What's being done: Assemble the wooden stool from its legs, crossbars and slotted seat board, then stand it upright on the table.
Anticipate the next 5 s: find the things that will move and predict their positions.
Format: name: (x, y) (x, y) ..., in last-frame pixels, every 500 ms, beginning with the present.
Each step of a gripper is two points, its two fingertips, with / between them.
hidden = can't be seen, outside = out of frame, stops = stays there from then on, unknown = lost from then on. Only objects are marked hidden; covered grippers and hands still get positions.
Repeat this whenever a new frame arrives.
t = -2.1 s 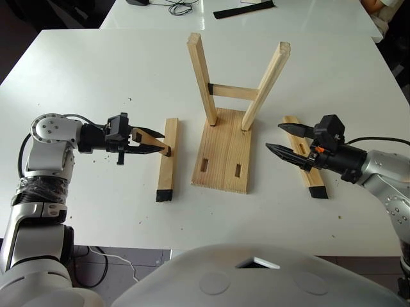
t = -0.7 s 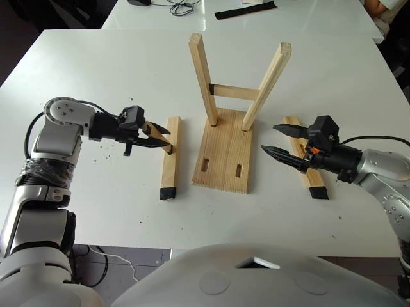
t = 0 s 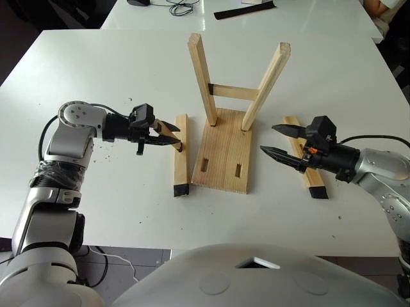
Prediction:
wooden leg with crossbar: (178, 151) (168, 161) (168, 162) (168, 162) (168, 162) (168, 162) (168, 161) (169, 160) (169, 159) (163, 156) (160, 155)
left gripper: (181, 130)/(181, 141) (174, 141)/(173, 155) (175, 131)/(175, 149) (174, 107)/(178, 124) (176, 89)/(183, 101) (183, 92)/(190, 104) (187, 111)/(194, 123) (186, 154)/(191, 168) (185, 198)/(188, 212) (156, 173)/(160, 187) (135, 153)/(145, 171)
right gripper: (272, 127)/(260, 146) (271, 130)/(259, 149) (271, 131)/(259, 150) (274, 129)/(262, 148) (278, 124)/(267, 144) (277, 124)/(267, 145) (278, 125)/(267, 146) (280, 126)/(269, 146) (283, 127)/(270, 147) (284, 129)/(272, 148) (292, 132)/(279, 150)

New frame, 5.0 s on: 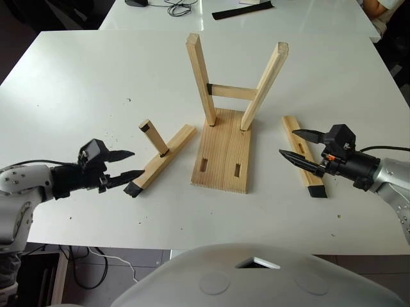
wooden leg with crossbar: (160, 155) (160, 155) (160, 155) (160, 155) (161, 138) (147, 21) (241, 46) (272, 69) (272, 69) (272, 78) (268, 102)
left gripper: (135, 153)/(145, 171) (151, 146)/(165, 161) (148, 158)/(162, 171) (147, 164)/(160, 178) (147, 152)/(160, 160) (139, 55)/(156, 71) (218, 85)/(233, 108) (240, 112)/(251, 138) (239, 110)/(250, 136) (239, 109)/(251, 135) (221, 118)/(232, 141)
right gripper: (292, 132)/(279, 150) (295, 130)/(281, 148) (297, 132)/(283, 150) (299, 132)/(284, 150) (297, 129)/(283, 147) (305, 94)/(293, 118) (280, 73)/(283, 115) (263, 68)/(276, 114) (270, 86)/(265, 113) (269, 89)/(261, 111) (264, 109)/(258, 129)

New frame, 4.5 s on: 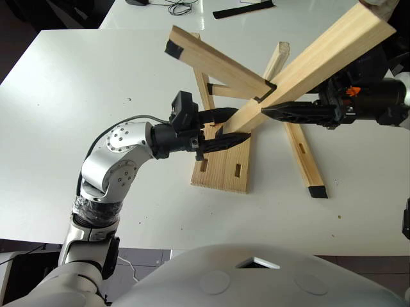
wooden stool seat with two legs: (230, 120) (230, 120) (230, 120) (230, 120) (232, 120) (234, 121) (218, 135) (229, 125) (232, 110) stops
wooden leg with crossbar: (272, 78) (268, 102) (264, 126) (262, 146) (264, 149) (265, 149) (258, 173) (264, 158) (263, 136) stops
left gripper: (239, 109)/(251, 135) (221, 118)/(232, 141) (204, 126)/(213, 147) (189, 132)/(197, 151) (185, 128)/(195, 147) (183, 123)/(193, 141) (184, 123)/(193, 141) (183, 121)/(193, 138) (185, 117)/(195, 134) (172, 121)/(185, 136) (163, 125)/(177, 139)
right gripper: (269, 89)/(261, 111) (264, 109)/(258, 129) (259, 129)/(256, 148) (256, 146)/(254, 164) (259, 149)/(257, 167) (259, 149)/(258, 166) (250, 166)/(255, 190) (258, 154)/(256, 174) (264, 140)/(261, 161) (312, 132)/(294, 153) (320, 154)/(296, 166)

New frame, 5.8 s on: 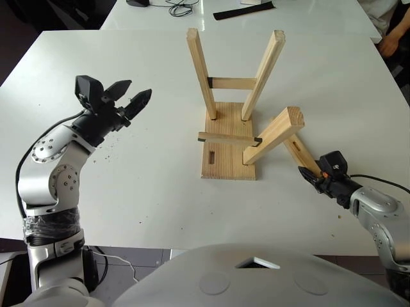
slotted wooden leg: (300, 153) (287, 117) (274, 82) (261, 46) (245, 55) (230, 65) (220, 78) (211, 90) (200, 103) (187, 115) (175, 128)
left gripper: (131, 81)/(151, 90) (167, 60)/(190, 79) (203, 40)/(229, 69) (238, 19)/(267, 58) (254, 31)/(270, 79) (264, 44)/(269, 97) (253, 59)/(257, 103) (243, 74)/(245, 109) (226, 88)/(228, 118) (207, 101)/(210, 127) (187, 115)/(191, 137)
right gripper: (315, 161)/(298, 167) (309, 131)/(296, 148) (304, 102)/(295, 128) (299, 72)/(293, 109) (295, 89)/(291, 125) (292, 102)/(289, 138) (292, 101)/(291, 140) (292, 100)/(294, 141) (297, 100)/(297, 140) (304, 100)/(301, 136) (312, 100)/(305, 132)

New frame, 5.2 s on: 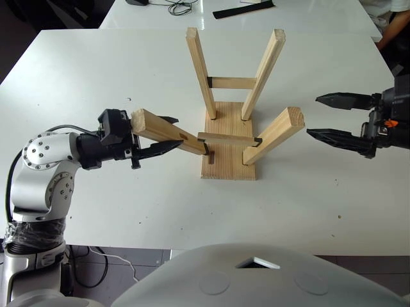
wooden stool seat with two legs: (232, 110) (232, 110) (233, 109) (225, 108) (220, 108) (223, 103) (231, 97) (233, 95) stops
wooden leg with crossbar: (263, 136) (263, 136) (265, 134) (256, 132) (252, 132) (257, 125) (270, 115) (273, 112) stops
slotted wooden leg: (170, 133) (177, 142) (179, 139) (172, 133) (177, 135) (186, 129) (202, 122) (207, 120) stops
left gripper: (179, 120)/(184, 141) (187, 130)/(190, 151) (190, 128)/(190, 149) (184, 123)/(184, 143) (190, 126)/(189, 145) (198, 119)/(198, 138) (213, 113)/(215, 131) (217, 111)/(219, 130) (221, 110)/(224, 128) (222, 110)/(225, 129) (213, 114)/(218, 134)
right gripper: (315, 100)/(306, 130) (311, 100)/(303, 131) (309, 101)/(300, 133) (306, 103)/(298, 135) (306, 98)/(296, 131) (294, 76)/(280, 111) (240, 48)/(219, 74) (232, 100)/(213, 117) (260, 44)/(234, 57) (243, 93)/(222, 109) (287, 79)/(264, 91)

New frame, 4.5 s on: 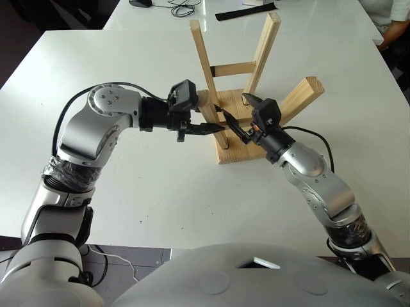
wooden stool seat with two legs: (237, 95) (236, 95) (235, 94) (234, 94) (234, 94) (231, 95) (225, 99) (223, 102) (225, 102) (225, 106) (233, 112)
wooden leg with crossbar: (277, 113) (276, 112) (275, 112) (275, 112) (272, 113) (266, 116) (250, 124) (259, 122) (263, 123) (260, 131) (273, 138)
slotted wooden leg: (211, 119) (210, 120) (209, 120) (209, 121) (206, 121) (199, 120) (181, 119) (190, 131) (194, 130) (189, 134) (202, 143)
left gripper: (222, 110)/(225, 129) (213, 114)/(218, 134) (205, 118)/(210, 140) (181, 108)/(195, 127) (158, 100)/(180, 108) (133, 93)/(159, 96) (122, 83)/(151, 89) (164, 82)/(191, 97) (142, 88)/(168, 98) (168, 90)/(194, 103) (194, 114)/(211, 134)
right gripper: (243, 93)/(222, 109) (287, 79)/(264, 91) (331, 64)/(306, 73) (339, 75)/(314, 88) (319, 90)/(293, 107) (344, 93)/(317, 103) (389, 102)/(358, 100) (300, 90)/(272, 102) (359, 95)/(331, 98) (297, 90)/(270, 100) (296, 182)/(288, 202)

